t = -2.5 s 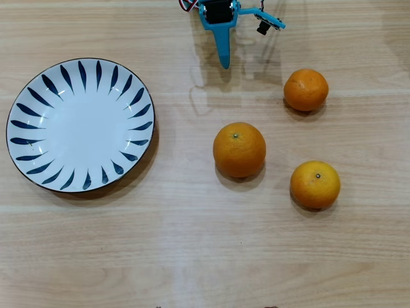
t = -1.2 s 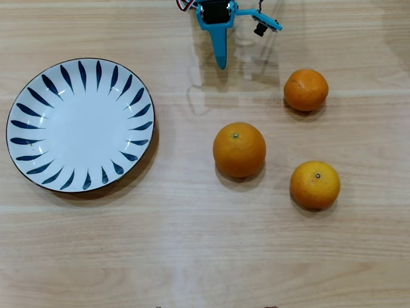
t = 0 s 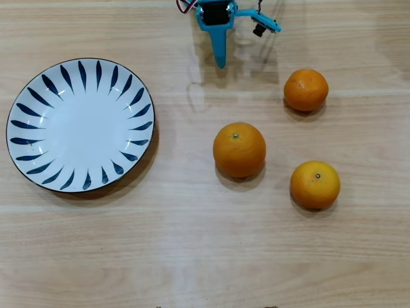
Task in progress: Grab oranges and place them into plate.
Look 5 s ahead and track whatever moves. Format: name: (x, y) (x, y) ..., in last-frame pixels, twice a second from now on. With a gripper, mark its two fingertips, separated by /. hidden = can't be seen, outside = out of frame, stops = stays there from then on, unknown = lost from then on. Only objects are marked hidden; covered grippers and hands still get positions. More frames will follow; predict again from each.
large orange: (240, 150) (240, 150) (240, 150) (240, 150) (240, 150) (240, 150) (239, 150) (216, 138) (160, 106) (103, 73) (88, 81)
gripper: (219, 66)/(219, 67) (227, 52)/(227, 53) (245, 101)/(245, 101) (253, 102)/(239, 136) (263, 113)/(229, 145) (258, 123)/(222, 152) (257, 141)/(228, 162) (235, 136)/(203, 154) (156, 82)/(116, 84) (126, 83)/(82, 78) (134, 88)/(97, 86)

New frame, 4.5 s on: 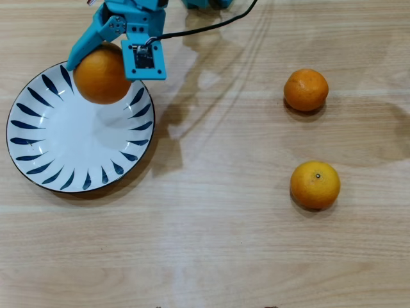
large orange: (103, 73) (88, 81) (60, 89) (54, 92) stops
small dark orange: (306, 90) (306, 90) (306, 90) (306, 90) (306, 90) (306, 90) (306, 90) (306, 90) (306, 90) (293, 89) (222, 80)
gripper: (126, 83)/(82, 78) (134, 88)/(97, 86) (213, 62)/(200, 68) (291, 23)/(278, 30) (318, 34)/(285, 52) (339, 53)/(278, 75) (339, 77)/(281, 93) (331, 81)/(276, 95) (320, 88)/(292, 94) (319, 87)/(292, 93) (216, 71)/(185, 77)

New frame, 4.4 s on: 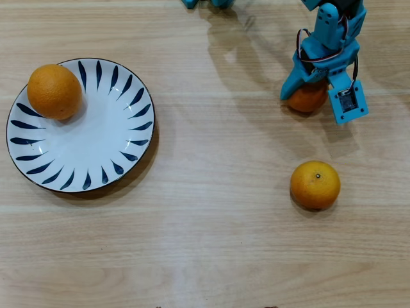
small dark orange: (307, 91) (236, 82) (165, 72) (123, 76) (124, 99) (124, 118) stops
yellowish orange: (315, 185) (315, 185) (315, 185) (315, 185) (315, 185) (315, 185) (315, 185) (315, 185) (315, 185) (311, 182) (299, 175)
gripper: (320, 88)/(293, 93) (242, 73)/(212, 80) (147, 73)/(116, 73) (138, 75)/(103, 73) (141, 80)/(92, 79) (259, 73)/(238, 79) (350, 134)/(331, 144) (370, 142)/(308, 164) (351, 166)/(293, 182) (339, 180)/(294, 191) (336, 183)/(305, 191)

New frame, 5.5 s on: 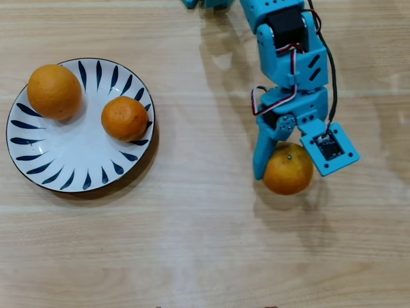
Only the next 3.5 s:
yellowish orange: (287, 168) (195, 144) (102, 120) (78, 137) (51, 153) (45, 149) stops
gripper: (304, 165)/(272, 175) (155, 113)/(118, 114) (107, 115)/(72, 115) (102, 122)/(52, 122) (122, 102)/(86, 106) (198, 62)/(197, 63) (204, 61)/(204, 61) (211, 62)/(211, 62)

